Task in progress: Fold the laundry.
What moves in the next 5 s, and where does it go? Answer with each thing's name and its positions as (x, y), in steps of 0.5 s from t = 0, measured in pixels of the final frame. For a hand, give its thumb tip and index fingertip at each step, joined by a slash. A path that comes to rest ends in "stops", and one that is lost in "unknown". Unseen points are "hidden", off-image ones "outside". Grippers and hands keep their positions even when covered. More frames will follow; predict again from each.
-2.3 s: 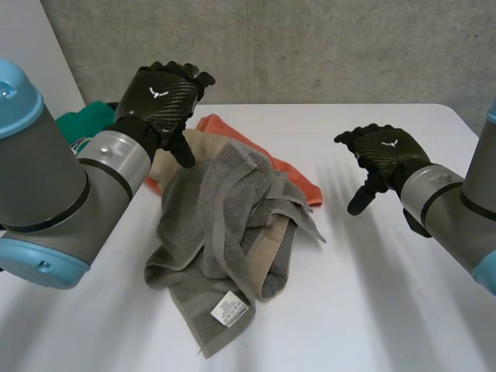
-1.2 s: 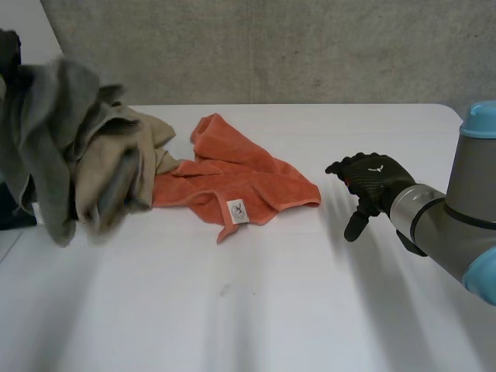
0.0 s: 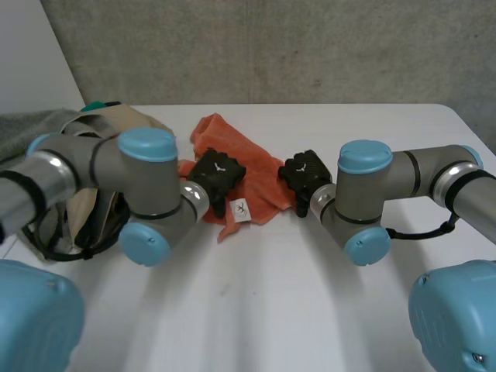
orange towel: (236, 178) (252, 197) (268, 216) (281, 231) (287, 221) (309, 196) (326, 127) (305, 65) (276, 181) (273, 191) (279, 194)
left robot hand: (220, 215)/(241, 175) (198, 210)/(217, 163) (176, 205)/(194, 151) (157, 210)/(177, 152) (159, 232)/(184, 178) (174, 213)/(190, 170) (183, 191)/(191, 172) outside (168, 214)/(185, 181) (174, 244)/(195, 207) (174, 223)/(195, 187)
right robot hand: (301, 215)/(281, 175) (328, 205)/(307, 156) (355, 196)/(332, 137) (384, 192)/(357, 132) (405, 158)/(381, 128) (415, 69)/(409, 53) (434, 41)/(432, 23) outside (400, 191)/(394, 179) (401, 208)/(394, 196) (419, 191)/(415, 180)

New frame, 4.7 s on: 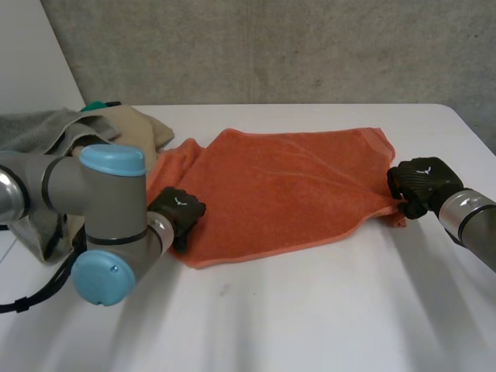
orange towel: (273, 191) (279, 195) (291, 195) (298, 171) (272, 122) (253, 104) (246, 132) (249, 136) (266, 103) (284, 71) (292, 121)
left robot hand: (180, 249)/(200, 215) (180, 243)/(201, 208) (179, 247)/(199, 219) (163, 183)/(179, 160) (158, 118)/(173, 95) (161, 88)/(176, 63) (175, 110)/(193, 80) (184, 123)/(203, 90) outside outside (157, 160)/(169, 145)
right robot hand: (402, 208)/(395, 196) (417, 197)/(413, 186) (429, 205)/(423, 195) (451, 180)/(443, 168) (454, 122)/(446, 108) (426, 114)/(420, 91) (353, 181)/(352, 139) (310, 222)/(312, 168) outside outside (442, 136)/(438, 124)

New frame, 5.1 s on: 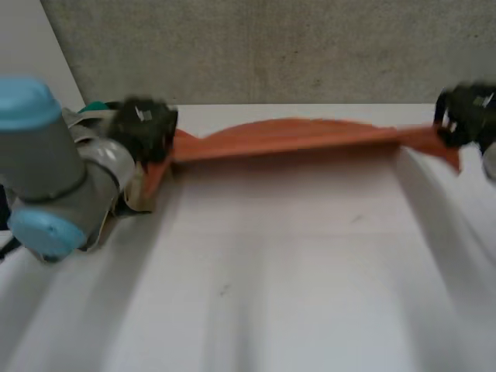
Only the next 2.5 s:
orange towel: (293, 143) (288, 181) (288, 181) (305, 227) (308, 214) (303, 205)
left robot hand: (157, 160)/(169, 145) (160, 237)/(182, 194) (170, 222)/(182, 198) (148, 284)/(172, 259) (158, 218)/(172, 189) (165, 195)/(182, 143)
right robot hand: (442, 136)/(438, 124) (422, 205)/(415, 195) (432, 205)/(426, 195) (481, 258)/(464, 247) (454, 186)/(428, 160) (439, 185)/(416, 138)

